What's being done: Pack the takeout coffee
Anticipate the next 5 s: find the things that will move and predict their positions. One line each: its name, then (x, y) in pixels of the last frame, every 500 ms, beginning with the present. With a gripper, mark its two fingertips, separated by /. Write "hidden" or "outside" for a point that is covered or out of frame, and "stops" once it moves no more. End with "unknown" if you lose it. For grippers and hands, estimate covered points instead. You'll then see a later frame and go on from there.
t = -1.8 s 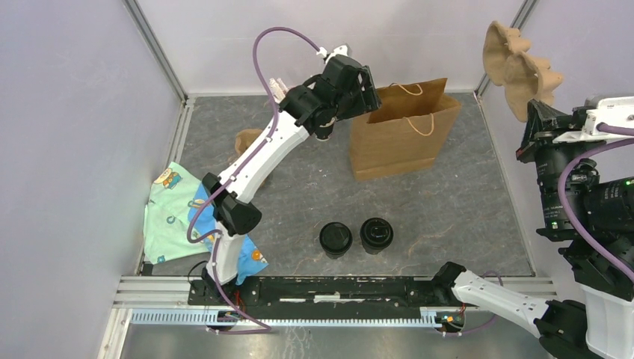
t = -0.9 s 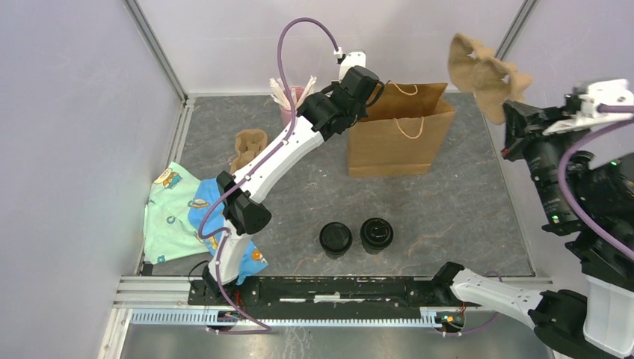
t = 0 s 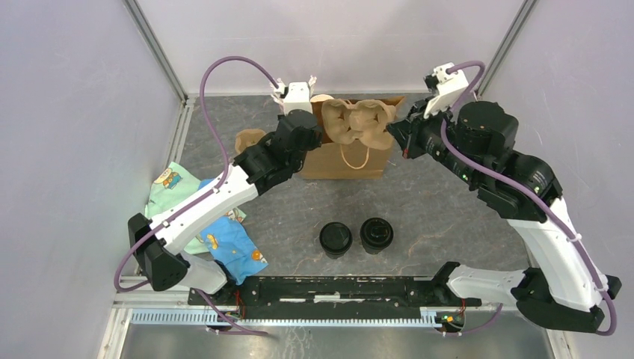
brown paper bag: (350, 138) (354, 140) (352, 143) (355, 143) (356, 145) (355, 145) (358, 143) (362, 147) (367, 151) (370, 156) (372, 158)
cardboard cup carrier: (359, 122) (358, 121) (359, 132) (354, 128) (351, 126) (348, 129) (348, 132) (353, 141) (357, 145) (361, 151) hidden
robot's left gripper: (310, 124)/(310, 124) (310, 124)/(310, 124) (313, 127)/(313, 127) (322, 132)/(322, 132) (322, 132)/(322, 132) (325, 132)/(325, 132) (328, 133)/(328, 133) (329, 134)/(329, 134) (328, 135)/(328, 135) (329, 137)/(329, 137) (331, 140)/(331, 140)
robot's right gripper: (388, 123)/(388, 123) (388, 121)/(388, 121) (377, 130)/(377, 130) (368, 125)/(368, 125) (367, 116)/(367, 116) (361, 124)/(361, 124) (368, 129)/(368, 129) (365, 143)/(365, 143) (366, 139)/(366, 139) (381, 150)/(381, 150) (383, 148)/(383, 148)

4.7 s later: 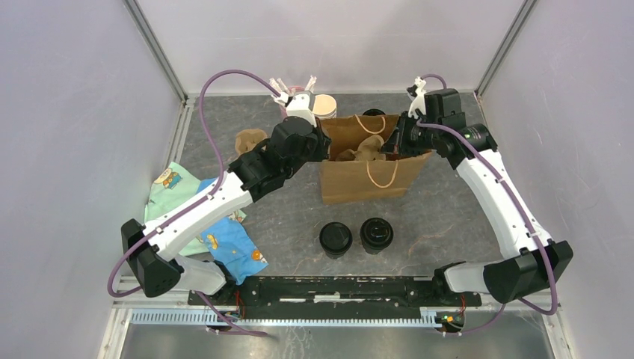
black lidded coffee cup: (376, 235) (376, 235) (376, 235) (376, 235) (376, 235) (376, 235) (376, 235) (376, 235) (376, 235) (380, 216) (420, 150)
robot's left gripper: (330, 139)/(330, 139) (329, 139)/(329, 139) (327, 134)/(327, 134) (315, 129)/(315, 129) (313, 129)/(313, 129) (313, 129)/(313, 129) (314, 128)/(314, 128) (315, 129)/(315, 129) (315, 129)/(315, 129) (304, 125)/(326, 123) (316, 127)/(326, 127)
robot's right gripper: (382, 149)/(382, 149) (389, 128)/(405, 128) (388, 123)/(415, 116) (395, 173)/(418, 153) (369, 231)/(387, 209) (367, 245)/(391, 227) (365, 239)/(391, 223) (365, 237)/(389, 223) (367, 236)/(388, 224) (369, 225)/(388, 210) (419, 162)/(445, 144)

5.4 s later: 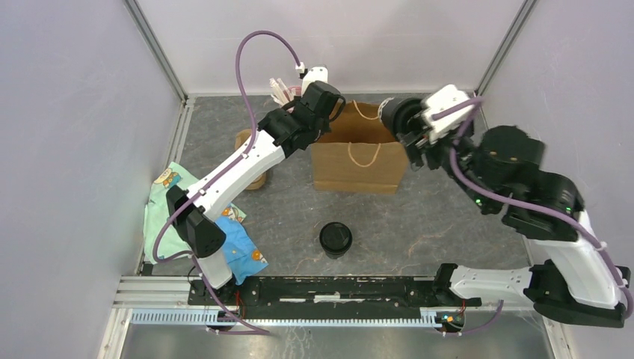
brown paper bag: (361, 147) (353, 148) (348, 152) (343, 156) (347, 159) (352, 163) stops
black lidded coffee cup: (403, 117) (379, 142) hidden hidden hidden hidden hidden hidden hidden hidden hidden
robot's left gripper: (318, 119)/(318, 119) (300, 119)/(300, 119) (299, 132)/(299, 132) (297, 137)/(297, 137) (302, 154)/(302, 154) (306, 159)/(306, 159) (305, 152)/(305, 152) (306, 156)/(306, 156) (301, 163)/(301, 163) stops
robot's right gripper: (400, 131)/(429, 110) (373, 166)/(387, 137) (350, 170)/(356, 140) (344, 181)/(345, 153) (347, 190)/(347, 165) (347, 179)/(347, 155) (353, 184)/(351, 159) (343, 182)/(337, 159) (355, 178)/(349, 155) (354, 183)/(349, 160) (351, 176)/(349, 153)

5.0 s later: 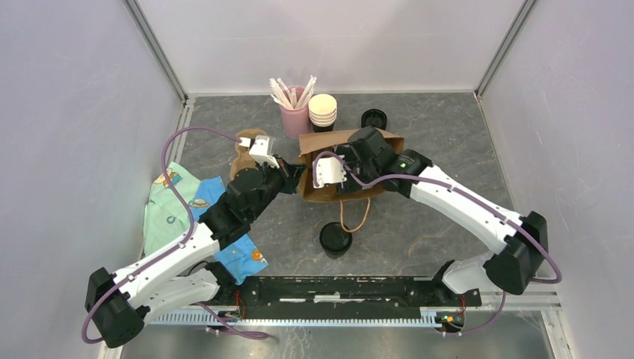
robot's right gripper: (352, 175)/(350, 152) (368, 173)/(366, 150) (371, 181)/(368, 159) (360, 167)/(361, 144) (358, 171)/(359, 149) (359, 169)/(359, 147) (355, 162)/(357, 141) (348, 162)/(350, 141) (346, 163)/(348, 142) (344, 167)/(348, 146) (352, 180)/(358, 159)

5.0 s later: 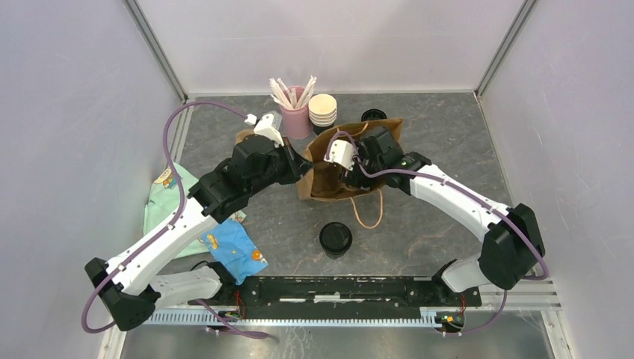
brown paper bag: (350, 161) (347, 161) (345, 162) (346, 164) (348, 164) (349, 152) (348, 153) (342, 151) (337, 150) stops
cardboard cup carrier: (347, 171) hidden hidden hidden hidden (349, 158) (343, 162) (338, 161) stops
robot's left gripper: (312, 163)/(312, 163) (300, 157)/(300, 157) (300, 151)/(300, 151) (299, 147)/(299, 147) (299, 144)/(299, 144) (301, 140)/(301, 140) (300, 137)/(300, 137) (297, 131)/(297, 131) (291, 129)/(291, 129) stops
robot's right gripper: (353, 180)/(359, 159) (357, 187)/(364, 167) (357, 186)/(364, 167) (353, 183)/(361, 164) (346, 175)/(359, 148) (343, 169)/(359, 142) (334, 172)/(347, 146) (338, 197)/(346, 164) (326, 263)/(321, 227) (338, 263)/(337, 231) (336, 251)/(337, 219)

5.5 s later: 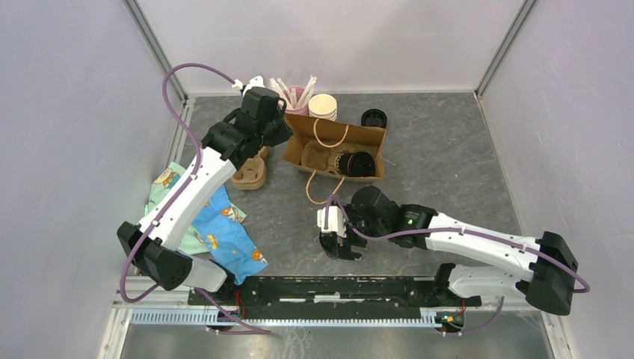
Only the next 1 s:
robot's right gripper: (335, 255)/(334, 224) (335, 254)/(333, 227) (348, 249)/(346, 218)

